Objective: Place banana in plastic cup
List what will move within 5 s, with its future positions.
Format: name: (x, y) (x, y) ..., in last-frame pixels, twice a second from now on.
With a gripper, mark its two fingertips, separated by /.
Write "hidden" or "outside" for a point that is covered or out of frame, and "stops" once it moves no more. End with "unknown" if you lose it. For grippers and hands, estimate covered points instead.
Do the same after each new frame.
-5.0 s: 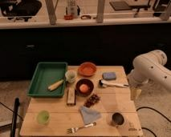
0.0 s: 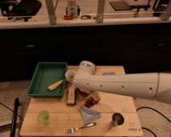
robot's right gripper: (97, 100)/(86, 84) (94, 100)/(83, 85) (91, 102)/(79, 87) (88, 102)/(76, 88) (85, 103)/(73, 88) (83, 103)/(70, 89) (82, 103)/(68, 90) (80, 101)/(66, 88) (76, 98)/(62, 85) (72, 92)/(58, 80) (69, 89)/(55, 77)

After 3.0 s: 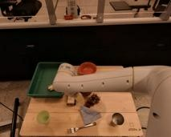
robot's right gripper: (82, 103)/(68, 90) (80, 101)/(66, 88) (76, 98)/(62, 85) (72, 92)/(58, 80) (69, 89)/(55, 77) (67, 87)/(53, 76) (61, 85)/(47, 74) (56, 86)/(43, 74) (56, 87)/(44, 76) (57, 89)/(46, 79) (58, 91)/(48, 80)

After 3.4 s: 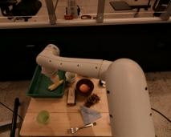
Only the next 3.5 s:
yellow banana: (55, 86) (55, 86) (55, 86) (55, 86) (55, 86) (55, 85) (54, 82) (53, 80)
robot's right gripper: (57, 85)/(43, 74) (56, 87)/(44, 76) (57, 89)/(46, 78) (58, 91)/(48, 80) (59, 91)/(50, 81) (57, 89)/(54, 85) (56, 86)/(55, 85) (52, 82)/(52, 81)

